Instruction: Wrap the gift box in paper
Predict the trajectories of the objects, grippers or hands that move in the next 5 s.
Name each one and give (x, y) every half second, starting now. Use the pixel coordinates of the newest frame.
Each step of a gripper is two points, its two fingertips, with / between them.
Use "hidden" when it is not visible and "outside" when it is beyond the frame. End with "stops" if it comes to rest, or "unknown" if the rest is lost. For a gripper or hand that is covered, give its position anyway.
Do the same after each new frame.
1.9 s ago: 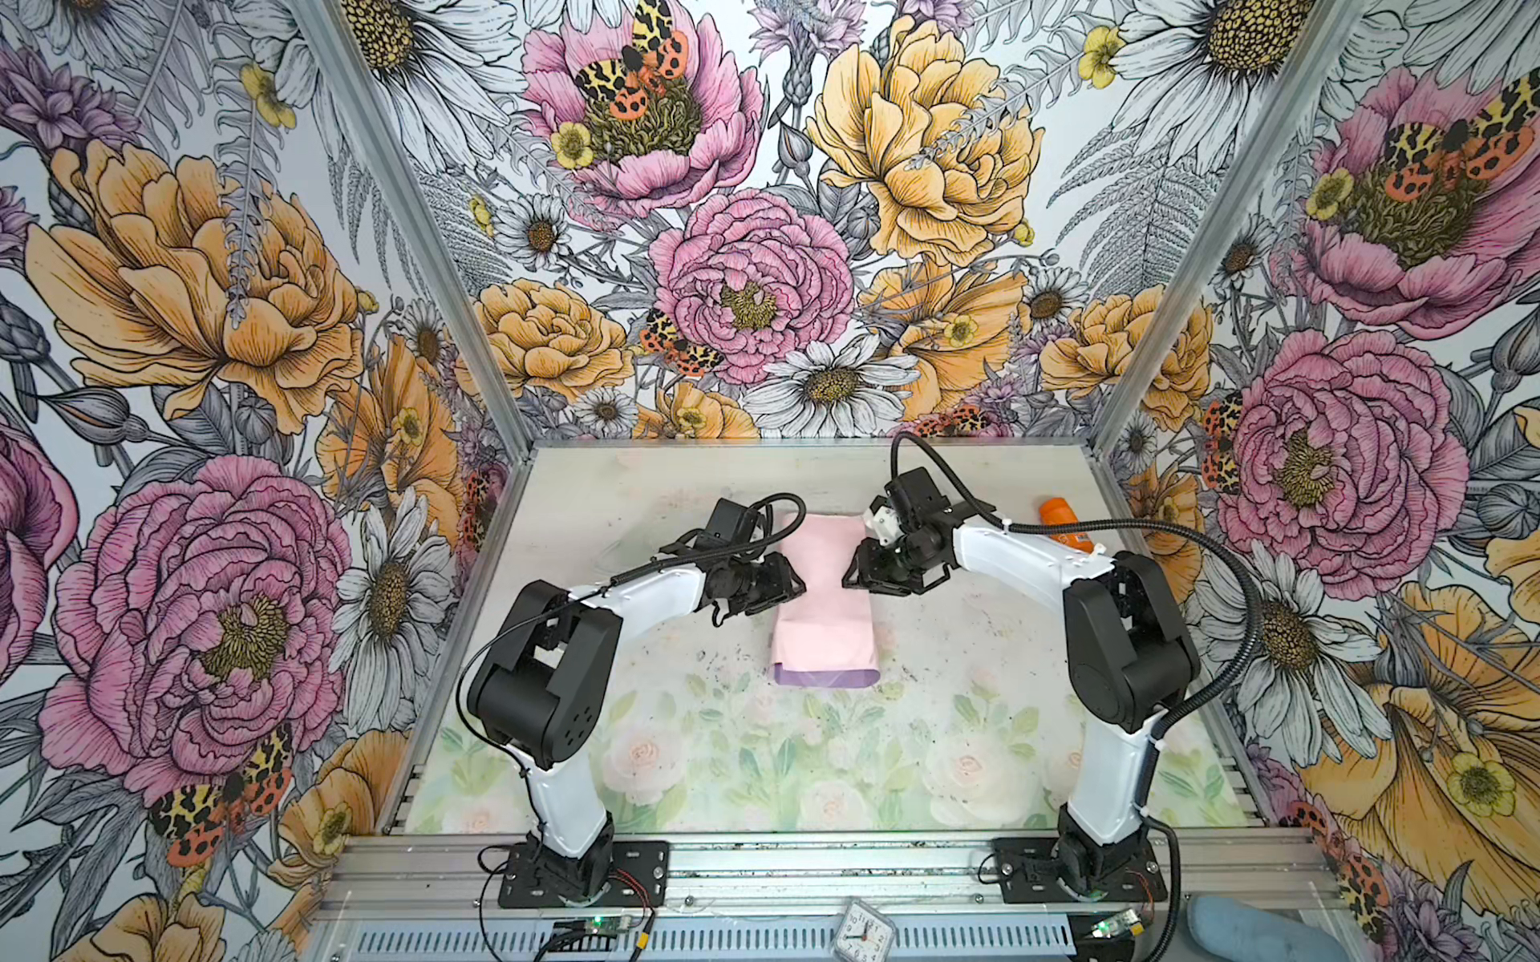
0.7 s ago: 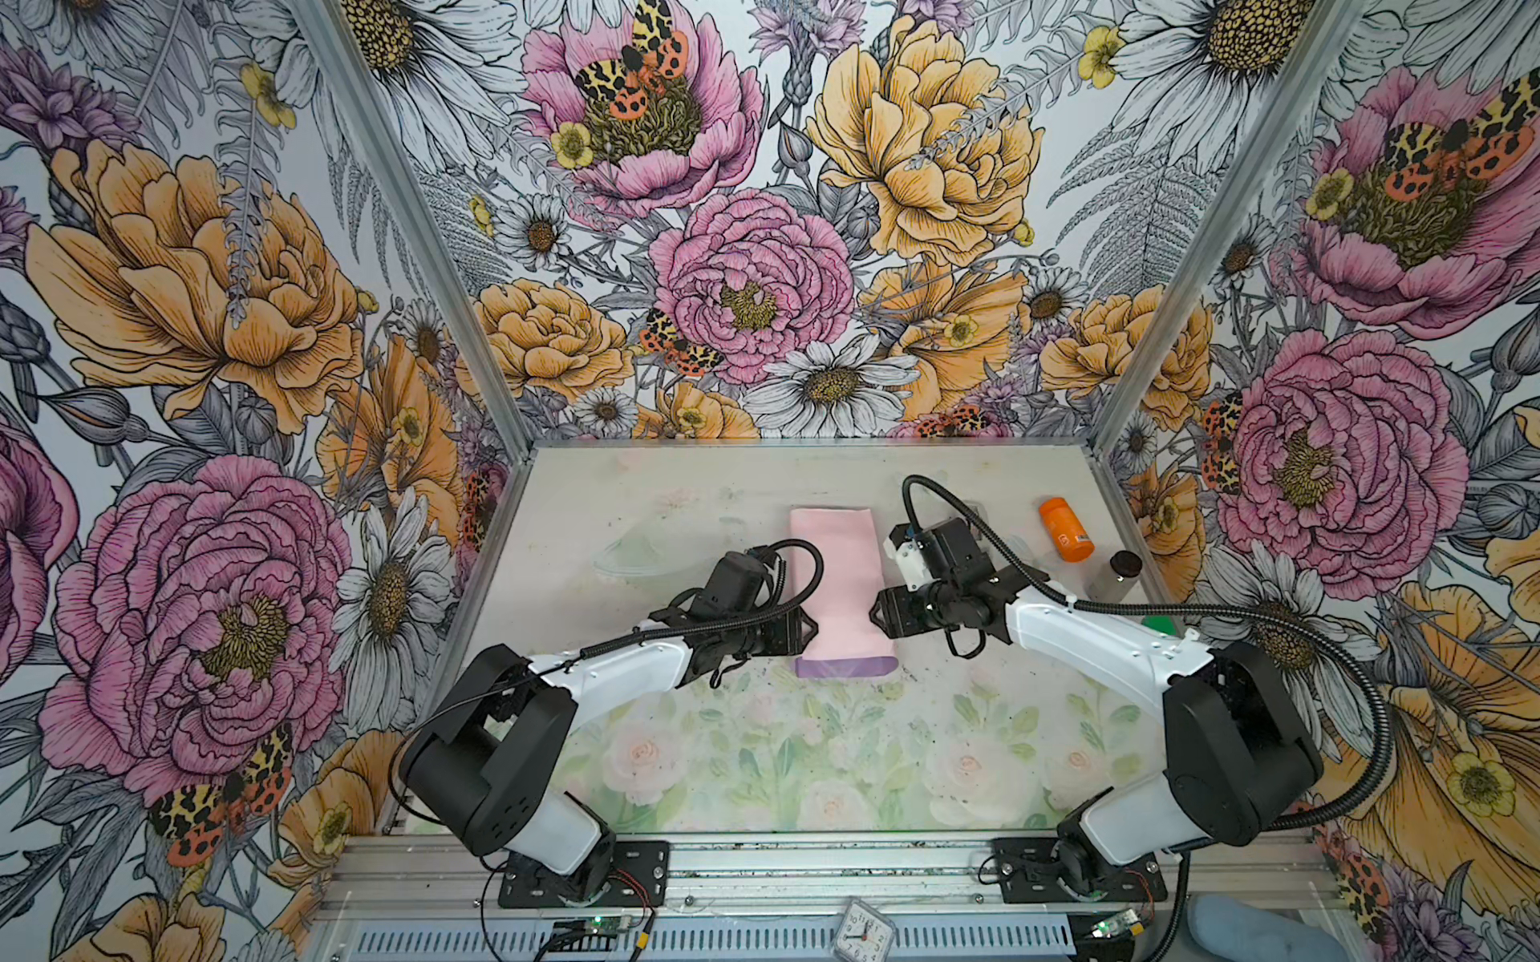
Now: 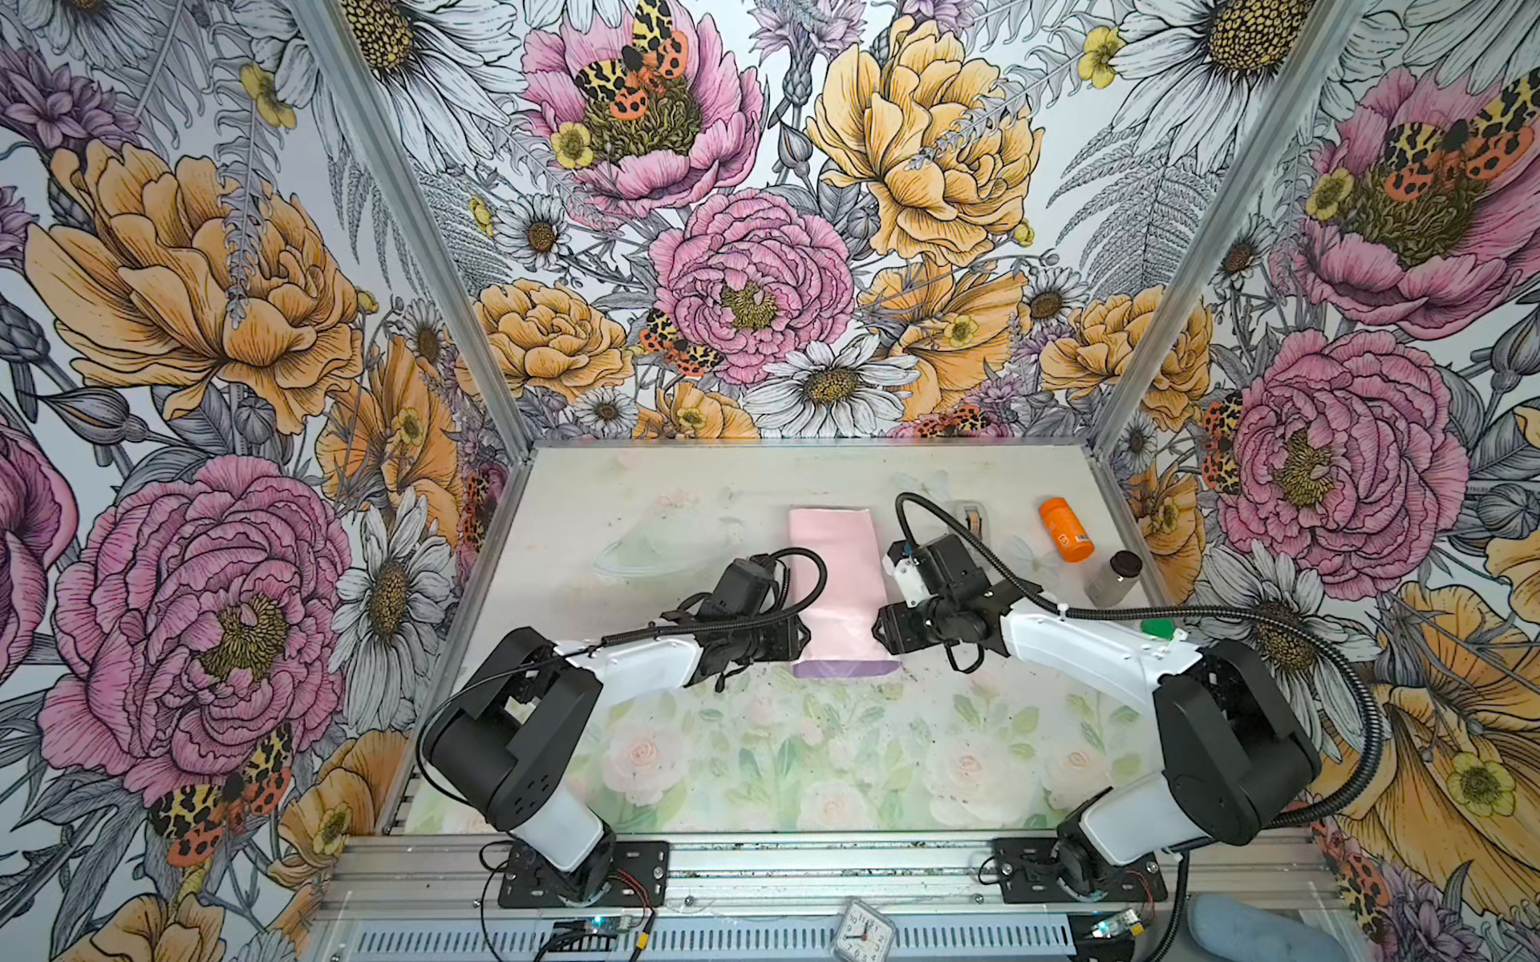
robot's left gripper: (785, 637)/(809, 636) (785, 641)/(805, 641) (790, 640)/(808, 641) (786, 632)/(800, 632) (786, 630)/(799, 630) (789, 624)/(803, 624) (788, 624)/(802, 625) (788, 627)/(804, 627) (788, 586)/(831, 606) (821, 558)/(839, 605) (836, 570)/(846, 614)

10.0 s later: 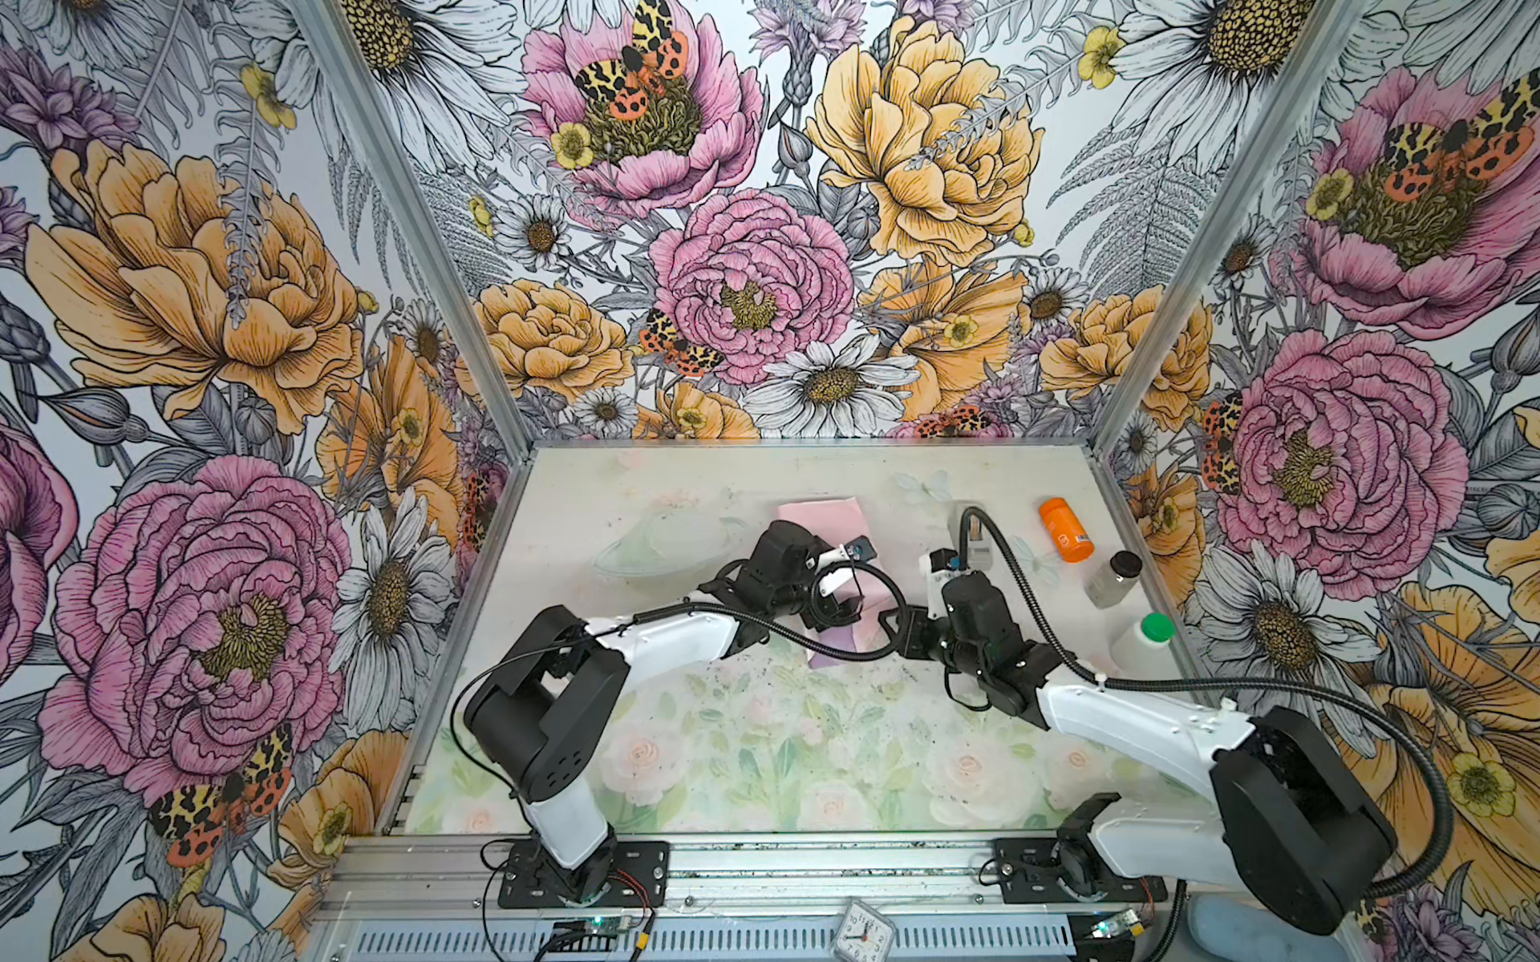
robot's left gripper: (836, 552)/(859, 595) (745, 533)/(789, 532) (773, 581)/(808, 571) (801, 570)/(837, 564) (775, 574)/(813, 570) (803, 560)/(837, 556) (792, 557)/(826, 556) (786, 621)/(823, 628) (789, 614)/(816, 619) (801, 616)/(813, 618) (793, 601)/(820, 605)
robot's right gripper: (882, 614)/(899, 616) (870, 544)/(898, 549) (864, 575)/(886, 578) (880, 583)/(907, 590) (878, 570)/(905, 577) (876, 585)/(900, 592) (882, 575)/(909, 583) stops

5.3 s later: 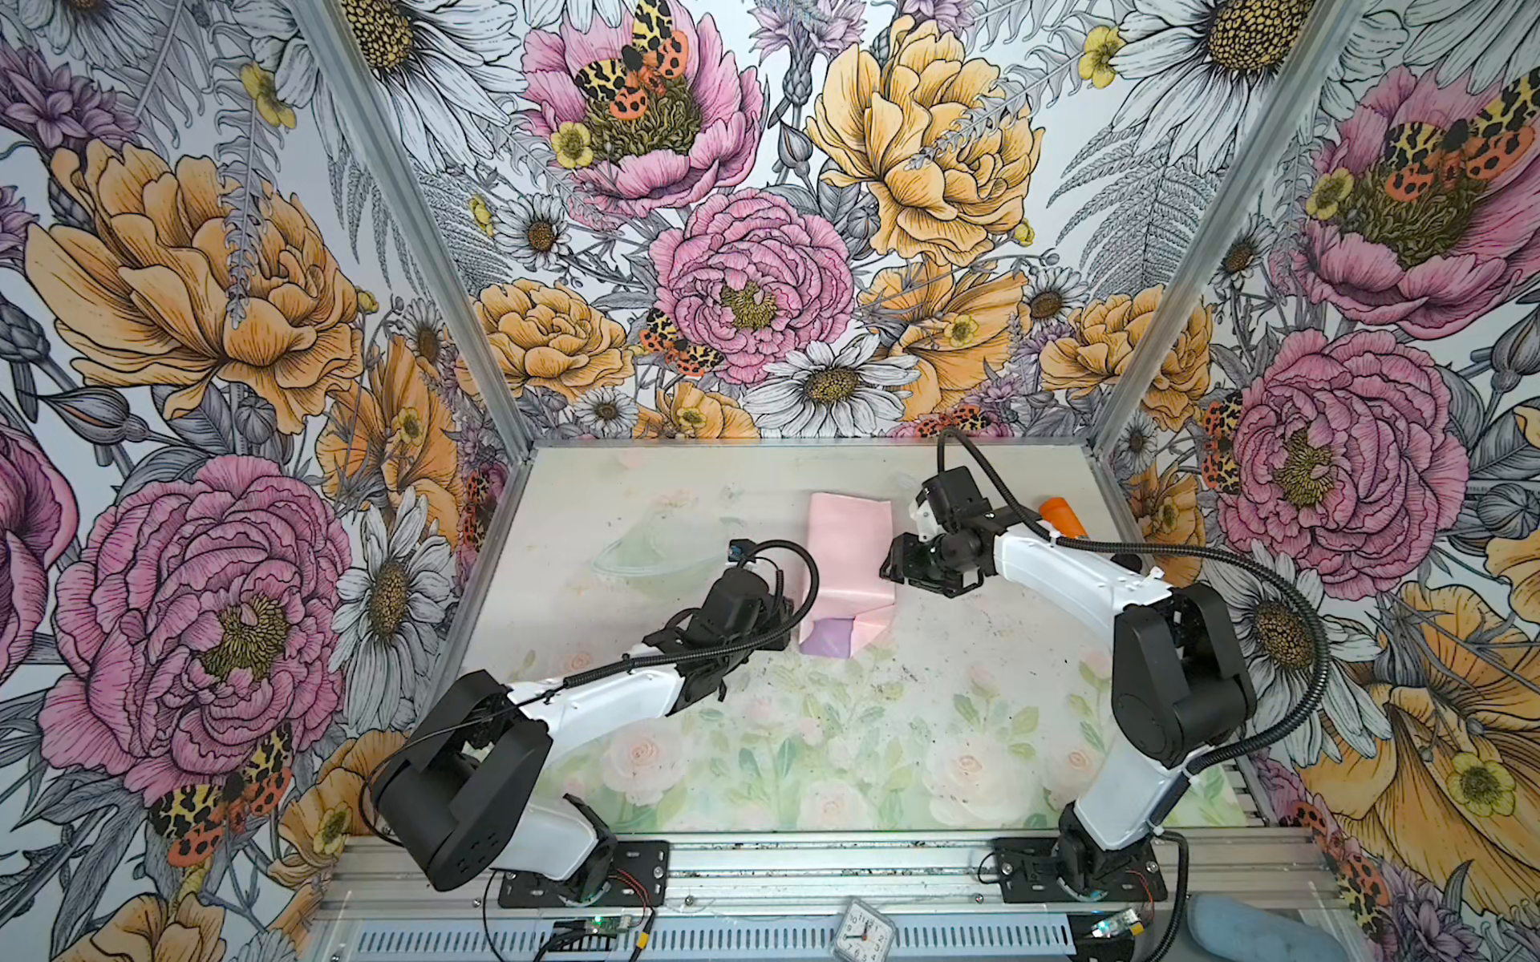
robot's left gripper: (764, 605)/(790, 605) (767, 635)/(778, 635) (808, 620)/(816, 620) (827, 618)/(835, 618) (828, 617)/(838, 618) (818, 616)/(827, 616) (835, 616)/(845, 617) (822, 614)/(832, 614) (839, 619)/(849, 620) (841, 644)/(851, 645) (823, 606)/(833, 605)

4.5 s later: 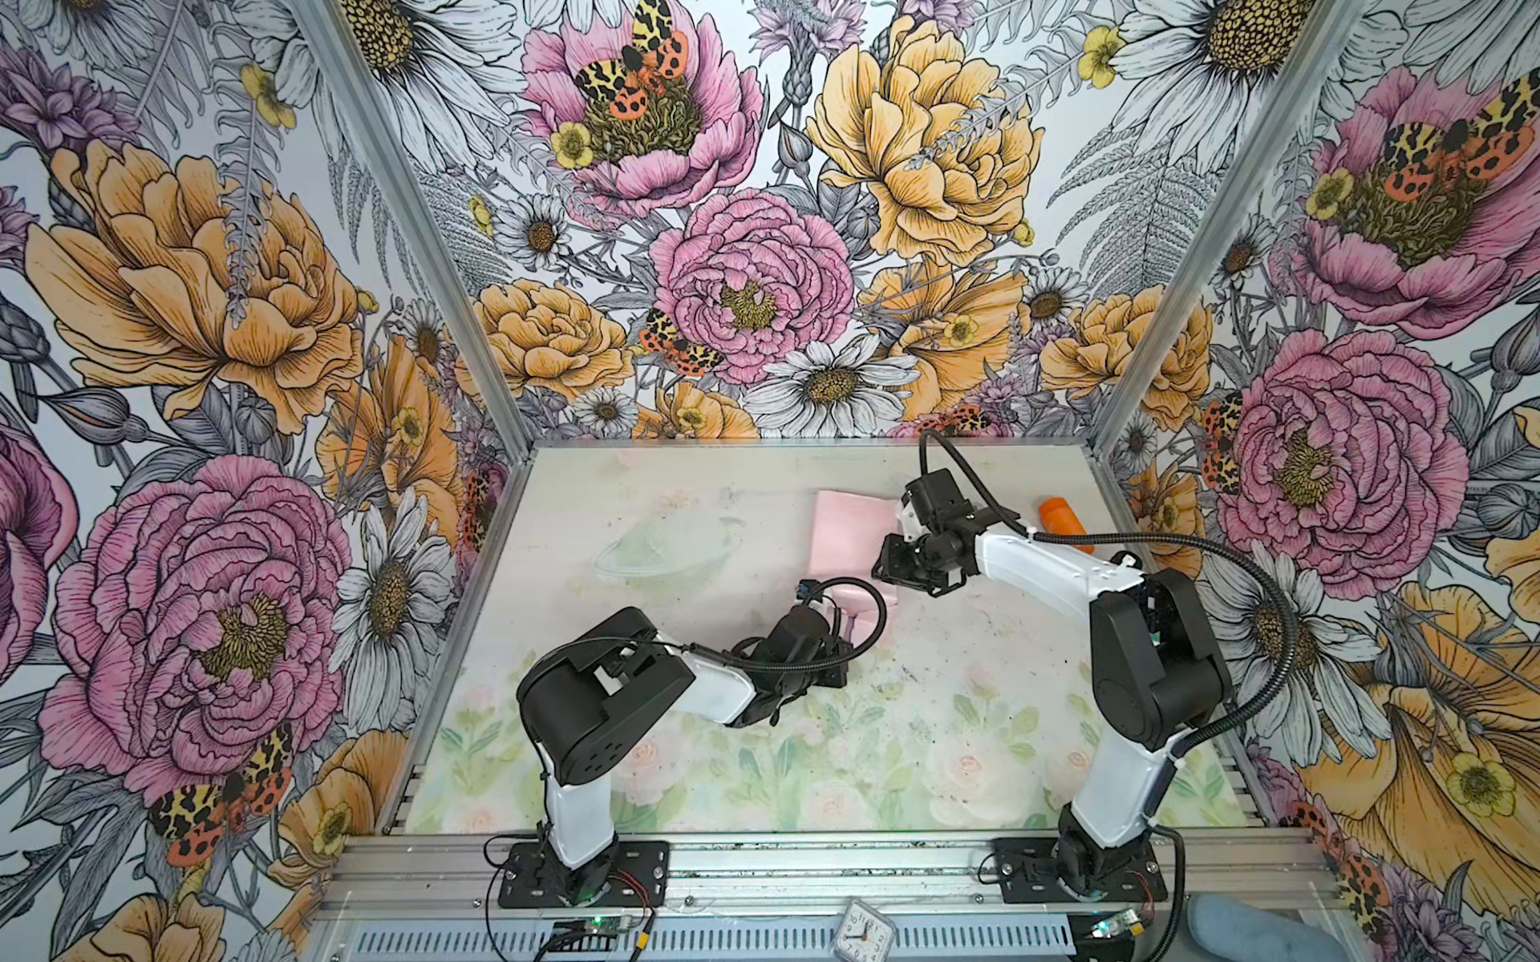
robot's left gripper: (841, 647)/(851, 647) (819, 602)/(828, 602) (810, 626)/(816, 625) (833, 614)/(840, 613) (826, 618)/(835, 617) (832, 622)/(841, 621) (843, 613)/(851, 613) (835, 616)/(844, 615) (824, 610)/(832, 609) (841, 615)/(850, 615) (819, 606)/(828, 605)

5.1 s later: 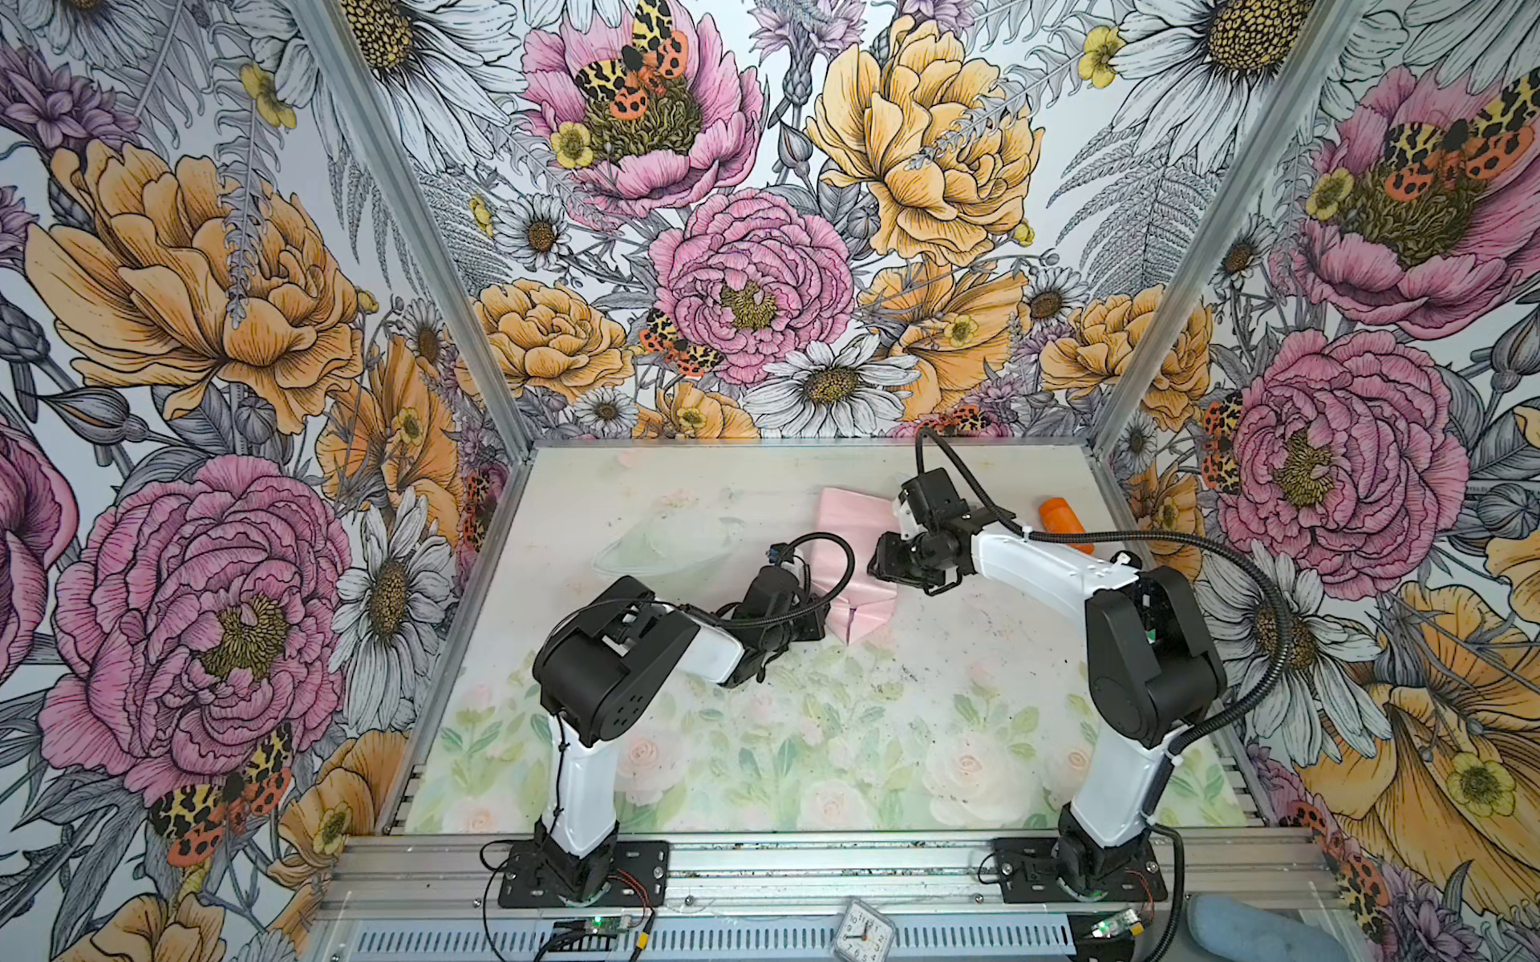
gift box in pink paper: (857, 568) (857, 568) (857, 566) (855, 565) (855, 566) (853, 571) (836, 588) (823, 592) stops
robot's left gripper: (822, 607)/(830, 606) (840, 615)/(848, 614) (809, 613)/(827, 613) (762, 546)/(801, 534) (799, 567)/(825, 557) (812, 587)/(833, 579) (783, 598)/(824, 600) (829, 638)/(853, 659) (843, 668)/(867, 708) (840, 654)/(869, 696) (840, 642)/(859, 664)
robot's right gripper: (870, 571)/(893, 575) (870, 571)/(893, 575) (870, 571)/(896, 576) (892, 549)/(921, 557) (880, 560)/(903, 567) (870, 567)/(889, 570) (845, 566)/(870, 567) (909, 606)/(931, 614) (909, 645)/(928, 656) stops

